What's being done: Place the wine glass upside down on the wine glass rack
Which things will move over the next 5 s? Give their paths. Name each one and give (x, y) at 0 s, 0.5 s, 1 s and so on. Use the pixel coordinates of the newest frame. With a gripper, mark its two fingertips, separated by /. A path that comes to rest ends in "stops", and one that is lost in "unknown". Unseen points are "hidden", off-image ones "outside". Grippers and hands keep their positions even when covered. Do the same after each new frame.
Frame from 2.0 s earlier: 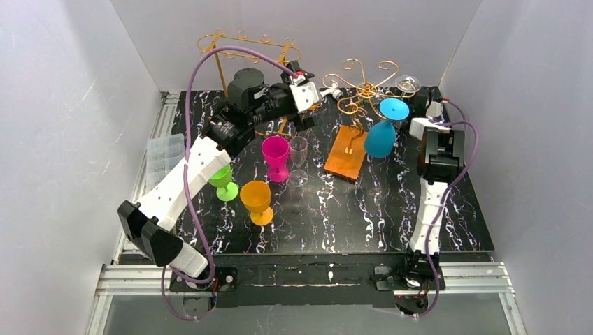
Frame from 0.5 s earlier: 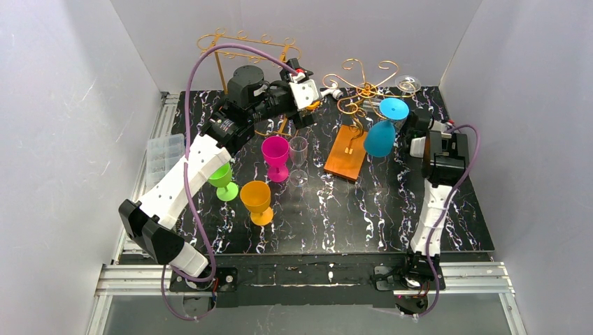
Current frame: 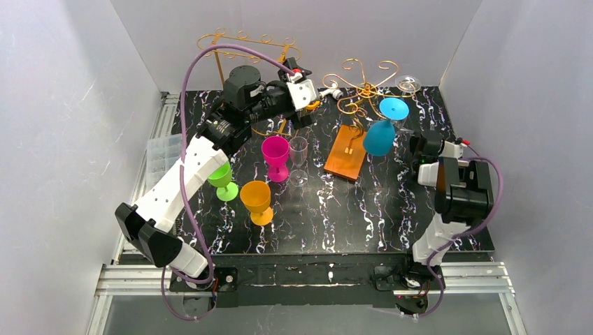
clear wine glass: (399, 131) (417, 139) (400, 169) (369, 172) (337, 173) (304, 173) (298, 173) (292, 174) (289, 171) (292, 156) (299, 146)
robot's left gripper: (311, 75)/(323, 108) (306, 79)/(319, 111) (291, 95)/(304, 129) (279, 133)/(287, 170) (292, 119)/(296, 159) (285, 126)/(287, 162) (278, 135)/(280, 156) (277, 143)/(277, 145) (280, 131)/(280, 132) (283, 122)/(283, 123) (285, 122)/(285, 123)
robot's right gripper: (419, 132)/(419, 134) (434, 136)/(434, 138) (420, 162)/(421, 163) (384, 148)/(385, 148) (358, 145)/(359, 145) (300, 158)/(301, 156) (281, 168)/(283, 166) (279, 157)/(280, 156) (273, 173)/(293, 151) (287, 183)/(309, 162) (288, 173)/(302, 161)

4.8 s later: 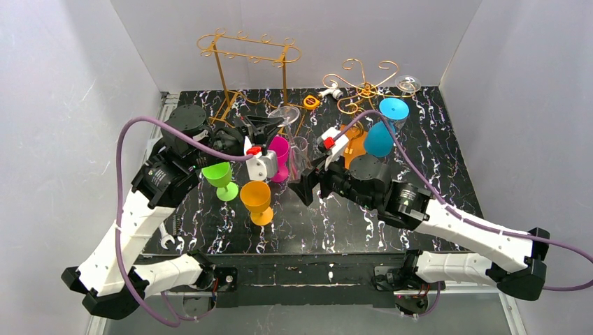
clear wine glass: (294, 146) (309, 145) (337, 137) (359, 127) (352, 125) (345, 123) (340, 121) (341, 122) (347, 131) stops
robot's left gripper: (284, 122)/(284, 122) (286, 112)/(288, 130) (287, 98)/(296, 136) (285, 98)/(295, 136) (282, 100)/(292, 137) stops
robot's right gripper: (288, 183)/(310, 163) (292, 175)/(307, 163) (338, 155)/(355, 150) (345, 149)/(361, 146) (338, 148)/(354, 145) (331, 144)/(347, 141) (328, 147)/(343, 143) (331, 149)/(346, 143) (338, 154)/(353, 150) (337, 154)/(359, 149) (336, 158)/(360, 153)

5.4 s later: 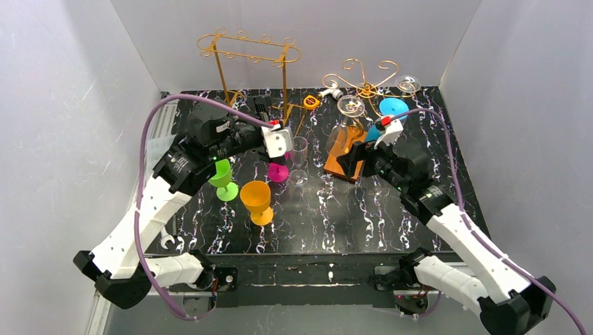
clear wine glass: (343, 126) (345, 131) (345, 129) (347, 129) (347, 129) (347, 128) (351, 126) (357, 126) (362, 127) (366, 128) (371, 129)
blue wine glass: (385, 129) (385, 129) (385, 129) (385, 129) (385, 129) (384, 129) (386, 130) (390, 130) (394, 128) (399, 126) (404, 124)
robot's left gripper: (282, 102)/(291, 139) (295, 98)/(302, 131) (312, 90)/(315, 114) (321, 77)/(322, 98) (325, 78)/(326, 94) (328, 75)/(328, 86) (332, 86)/(331, 88) (335, 87)/(335, 92) (333, 80)/(332, 91) (337, 85)/(337, 88) (342, 88)/(342, 90)
robot's right gripper: (338, 157)/(362, 151) (353, 101)/(374, 99) (365, 81)/(382, 83) (403, 84)/(410, 86) (406, 99)/(408, 100) (403, 97)/(404, 97) (403, 96)/(404, 96) (404, 93)/(405, 94) (407, 92)/(407, 92) (407, 86)/(408, 86) (406, 74)/(407, 75)

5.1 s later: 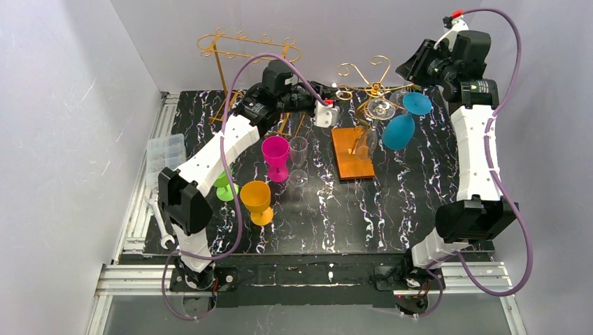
clear wine glass: (372, 129) (376, 132) (380, 136) (379, 140) (376, 143) (375, 143) (374, 143) (374, 143) (375, 143) (382, 139) (388, 136)
gold rack with wooden base: (363, 124) (357, 128) (352, 132) (348, 136) (346, 137) (346, 137) (346, 137) (346, 137) (347, 137) (350, 138) (352, 139)
blue wine glass: (405, 123) (402, 121) (395, 117) (388, 116) (385, 116) (385, 117) (385, 117) (385, 117) (385, 116) (387, 113) (388, 110)
second clear wine glass: (397, 93) (388, 90) (376, 90) (364, 93) (360, 94) hidden hidden hidden hidden hidden (357, 93)
robot's left gripper: (338, 93)/(337, 95) (337, 105)/(337, 106) (339, 123)/(339, 124) (343, 130)/(341, 145) (324, 115)/(327, 144) (306, 100)/(309, 126) (315, 110)/(314, 118) (318, 115)/(318, 116) (321, 115)/(321, 117) (329, 114)/(329, 115) (333, 118)/(333, 119)
robot's right gripper: (396, 69)/(403, 71) (399, 78)/(401, 78) (398, 93)/(400, 94) (380, 95)/(388, 96) (348, 99)/(365, 99) (341, 101)/(355, 100) (343, 102)/(360, 100) (342, 104)/(360, 102) (352, 103)/(360, 102) (357, 99)/(365, 98) (358, 99)/(364, 98)

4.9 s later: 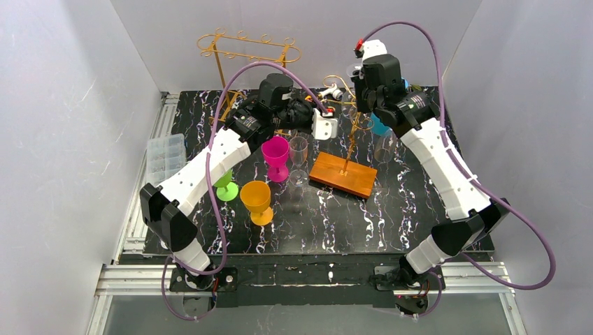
clear wine glass: (388, 135) (383, 139) (386, 140) (387, 144) (386, 144) (385, 144) (385, 143) (385, 143) (385, 143) (387, 143) (395, 148)
robot's left gripper: (334, 116)/(334, 117) (331, 122)/(331, 123) (329, 128)/(329, 129) (327, 133)/(327, 134) (326, 133)/(326, 135) (326, 133)/(326, 135) (326, 133)/(326, 135) (326, 134)/(326, 135) (326, 135)/(325, 136) (326, 135)/(325, 136) (331, 129)/(331, 130)
robot's right gripper: (358, 98)/(365, 97) (352, 101)/(365, 99) (372, 83)/(381, 83) (380, 91)/(387, 91) (374, 119)/(374, 119) (362, 190)/(362, 190) (339, 213)/(339, 213) (329, 212)/(329, 212) (331, 199)/(331, 199) (334, 190)/(334, 190) (339, 185)/(339, 185)

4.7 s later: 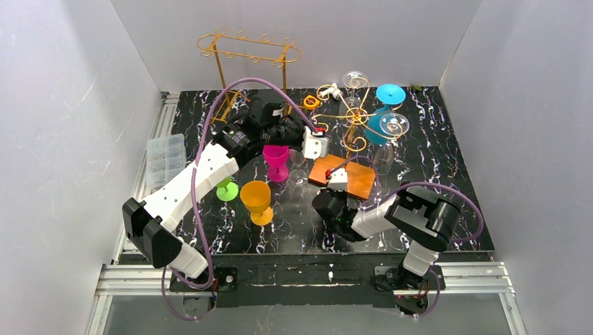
clear wine glass: (388, 143) (400, 152) (404, 142) (403, 137) (405, 132) (411, 125) (416, 118) stops
gold rack with wooden base: (349, 143) (358, 142) (363, 139) (366, 137) (370, 132) (375, 126) (380, 120) stops
blue wine glass: (383, 116) (395, 122) (400, 118) (402, 113) (405, 108) (409, 101) (413, 94) stops
second clear wine glass: (352, 98) (368, 98) (373, 95) (374, 93) (375, 89) (378, 84) (381, 80) stops
robot's left gripper: (326, 135)/(326, 136) (332, 129)/(331, 130) (339, 122)/(339, 123) (342, 123)/(342, 124) (348, 120)/(348, 120) (356, 112)/(356, 113) (362, 107)/(362, 108) (362, 106)/(361, 118) (328, 95)/(333, 129) (252, 95)/(273, 123) (208, 127)/(235, 144)
robot's right gripper: (335, 190)/(335, 190) (339, 185)/(339, 185) (349, 188)/(349, 188) (355, 187)/(355, 187) (364, 183)/(364, 183) (373, 179)/(373, 179) (380, 173)/(380, 173) (381, 172)/(382, 173) (365, 170)/(383, 175) (334, 191)/(360, 190) (280, 188)/(305, 178)

